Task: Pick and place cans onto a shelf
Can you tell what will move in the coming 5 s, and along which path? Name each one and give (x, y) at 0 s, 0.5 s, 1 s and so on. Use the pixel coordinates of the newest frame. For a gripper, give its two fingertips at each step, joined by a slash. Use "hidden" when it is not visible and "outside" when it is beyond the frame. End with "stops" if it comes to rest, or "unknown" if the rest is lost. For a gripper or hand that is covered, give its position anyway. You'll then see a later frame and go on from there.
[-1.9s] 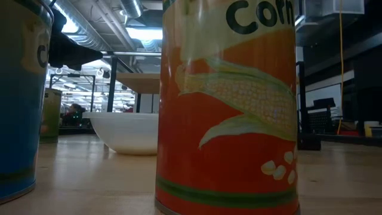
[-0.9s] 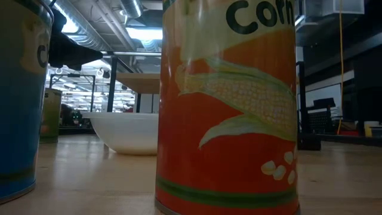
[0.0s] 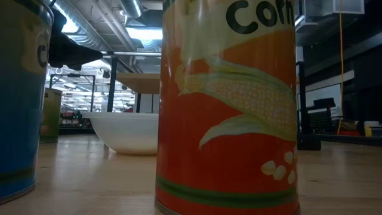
robot's right gripper: (270, 46)/(270, 46) (269, 50)/(268, 51) (267, 49)/(267, 51) (267, 45)/(267, 48) (281, 5)/(280, 10) outside/(324, 4) (302, 16)/(297, 25) (299, 45)/(294, 51) (286, 47)/(280, 52) (275, 78)/(270, 80) (280, 84)/(275, 85)

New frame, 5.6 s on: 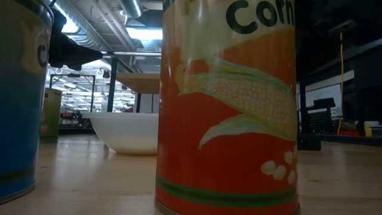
robot's right gripper: (279, 97)/(274, 98) (277, 98)/(277, 98) (271, 83)/(271, 83) (250, 32)/(250, 32) outside outside outside (238, 9)/(238, 9) (238, 35)/(238, 35) (237, 39)/(236, 40) (237, 39)/(236, 39)

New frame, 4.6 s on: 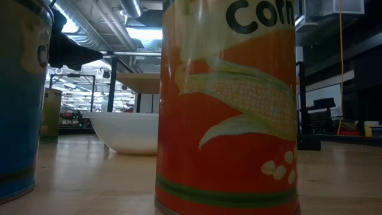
robot's left gripper: (101, 54)/(101, 54) (101, 54)/(101, 54) (101, 54)/(101, 54) (101, 54)/(101, 54) (101, 54)/(101, 54) (101, 54)/(101, 54) (101, 54)/(101, 54) (101, 28)/(99, 24) outside outside (75, 32)/(76, 24)
robot's right gripper: (237, 39)/(236, 40) (237, 39)/(236, 39) (237, 39)/(235, 40) (237, 44)/(233, 45) (235, 51)/(233, 51) (235, 55)/(233, 55) (238, 37)/(237, 38) outside (323, 5)/(317, 10) (353, 44)/(346, 49) (370, 78)/(361, 81)

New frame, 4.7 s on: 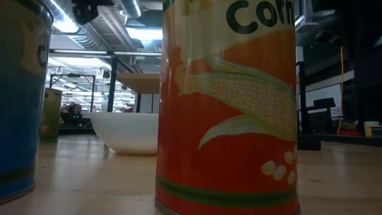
green can: (47, 115) (47, 115) (47, 115) (47, 115) (47, 115) (49, 115) (45, 105) (71, 77) (78, 52) (130, 21) (162, 15)
robot's left gripper: (113, 4)/outside (52, 47)/(53, 41) (58, 73)/(59, 72) (56, 88)/(57, 88) (52, 93)/(53, 95) (53, 94)/(53, 94) (45, 88)/(45, 88) (75, 54)/(75, 54) (88, 25)/(88, 25) outside outside
robot's right gripper: (362, 63)/(354, 67) (369, 78)/(361, 81) stops

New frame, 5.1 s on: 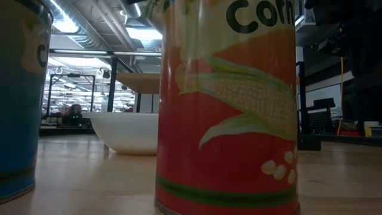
green can: (167, 15) (155, 35) (152, 58) (151, 66) stops
robot's left gripper: outside (148, 15)/(148, 15) (151, 43)/(151, 43) (154, 53)/(154, 53) (153, 52)/(153, 52) (151, 51)/(151, 51) (151, 52)/(151, 51) (157, 51)/(158, 50) (159, 51)/(161, 50) (169, 19)/(170, 16) outside

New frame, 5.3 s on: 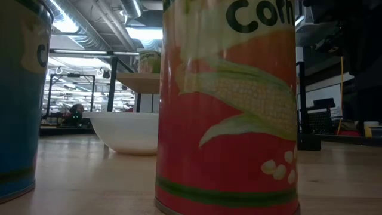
blue can: (12, 99) (12, 99) (12, 99) (12, 99) (12, 99) (11, 99) (8, 98) (1, 96) (23, 71) (49, 52) (85, 57)
robot's left gripper: outside outside outside outside outside outside outside outside outside outside (100, 8)/(100, 8)

